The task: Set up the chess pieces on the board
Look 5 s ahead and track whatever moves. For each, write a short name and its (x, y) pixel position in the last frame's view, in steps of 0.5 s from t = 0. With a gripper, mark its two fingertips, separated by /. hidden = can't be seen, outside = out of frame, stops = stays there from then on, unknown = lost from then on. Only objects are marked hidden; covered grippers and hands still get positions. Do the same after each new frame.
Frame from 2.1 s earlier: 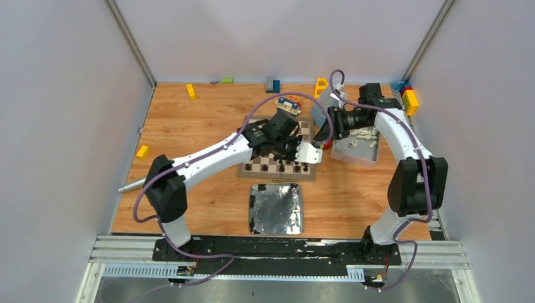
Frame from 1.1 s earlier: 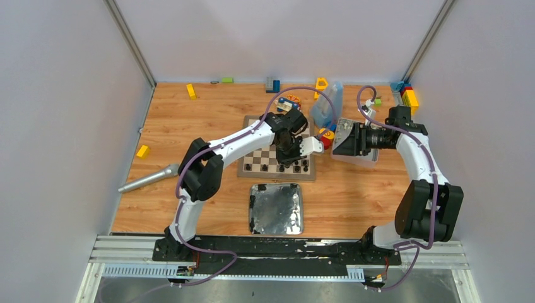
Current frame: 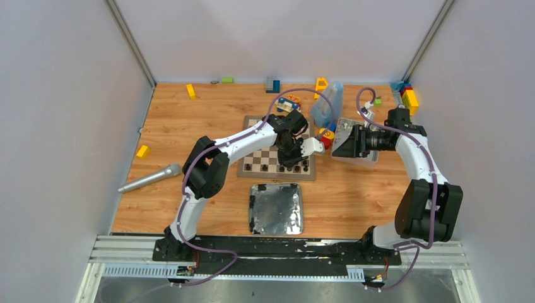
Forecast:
robot's left gripper: (292, 167)/(292, 169) (291, 167)/(292, 170) (291, 165)/(291, 171) (275, 152)/(276, 165) (254, 189)/(250, 202) (256, 190)/(252, 201) (256, 191)/(253, 200) (259, 191)/(256, 199) (257, 192)/(254, 201) (256, 194)/(253, 201) (258, 196)/(257, 199)
robot's right gripper: (333, 154)/(337, 153) (333, 154)/(337, 153) (333, 154)/(337, 153) (326, 161)/(331, 159) (324, 164)/(330, 161) stops

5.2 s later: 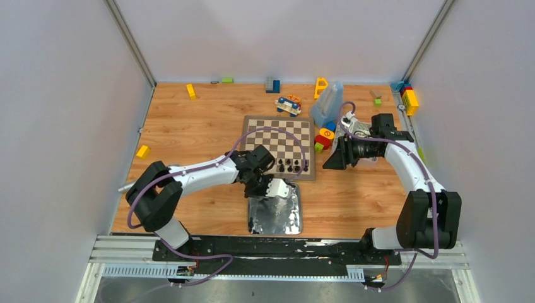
black chess pawn: hidden (277, 178) (278, 177) (279, 176) (278, 173) (276, 165) (275, 158) hidden hidden hidden hidden
robot's left gripper: (261, 195)/(261, 199) (278, 176)/(278, 180) (281, 174)/(281, 178) (281, 174)/(281, 177) (279, 171)/(279, 179) (252, 147)/(257, 166) (221, 138)/(234, 158) (219, 142)/(231, 162) stops
robot's right gripper: (323, 166)/(327, 163) (298, 171)/(300, 163) (283, 180)/(284, 171) (282, 176)/(282, 172) (282, 174)/(282, 172) (280, 162)/(281, 161) (275, 158)/(276, 156) (274, 166)/(275, 164) stops

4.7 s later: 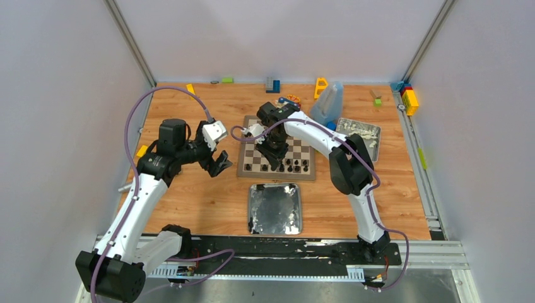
robot's left gripper: (218, 143)/(231, 163) (218, 143)/(231, 163) (220, 148)/(231, 169) (249, 182)/(244, 203) (261, 210)/(251, 225) (260, 215)/(252, 226) (261, 214)/(256, 222) (260, 209)/(256, 217) (261, 207)/(256, 215) (257, 206)/(252, 217) (256, 208)/(253, 213)
robot's right gripper: (275, 168)/(276, 166) (273, 169)/(276, 164) (272, 168)/(277, 161) (291, 166)/(295, 160) (311, 172)/(315, 167) stops

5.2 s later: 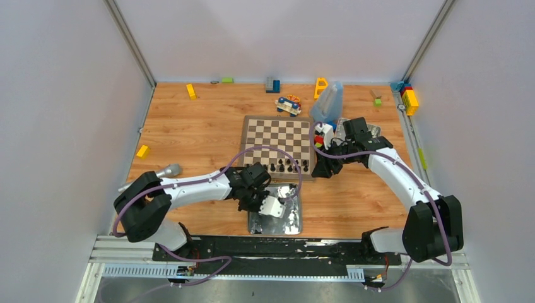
robot's left gripper: (256, 207)/(254, 211) (272, 192)/(271, 196) (275, 193)/(276, 200) (271, 190)/(272, 200) (270, 189)/(270, 192) (270, 189)/(270, 190) (273, 185)/(273, 186) (277, 177)/(277, 178) stops
robot's right gripper: (312, 175)/(315, 171) (303, 170)/(305, 166) (303, 169)/(305, 166) (303, 169)/(305, 165) (303, 169)/(305, 166) (303, 169)/(305, 166) (299, 170)/(300, 167) (288, 176)/(288, 173) stops

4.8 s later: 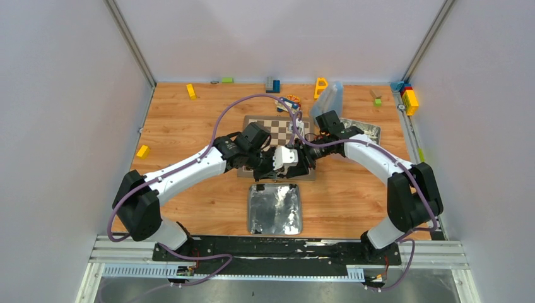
black chess pawn: (284, 176) (284, 176) (284, 176) (283, 176) (287, 167) (289, 153) (289, 152) (288, 151) hidden hidden hidden
robot's left gripper: (277, 177)/(277, 178) (277, 178)/(277, 179) (277, 177)/(277, 178) (275, 162)/(277, 175) (267, 154)/(270, 171) (272, 146)/(273, 161) (280, 145)/(280, 157) (283, 150)/(282, 157) (284, 152)/(284, 157) (283, 153)/(283, 154) (259, 149)/(259, 150)
robot's right gripper: (286, 176)/(287, 173) (285, 176)/(285, 173) (285, 176)/(285, 175) (285, 175)/(285, 174) (291, 167)/(291, 166) (293, 152)/(293, 151) (292, 151)/(292, 151) (292, 151)/(292, 150) (292, 151)/(292, 151) (293, 151)/(293, 151) (304, 154)/(304, 154)

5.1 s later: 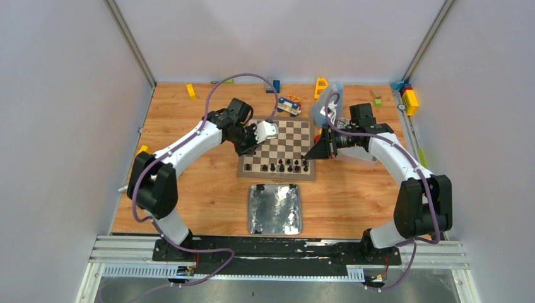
robot's left gripper: (253, 153)/(253, 154) (247, 158)/(247, 159) (248, 159)/(248, 160) (248, 160)/(248, 161) (249, 159)/(249, 161) (249, 153)/(251, 160) (227, 129)/(237, 142) (187, 131)/(207, 140) (177, 132)/(199, 140) stops
robot's right gripper: (305, 156)/(305, 156) (307, 158)/(307, 158) (307, 159)/(307, 158) (307, 159)/(307, 158) (307, 159)/(307, 159) (307, 159)/(308, 159) (289, 146)/(289, 145) (262, 147)/(263, 145) (260, 158)/(260, 157) stops

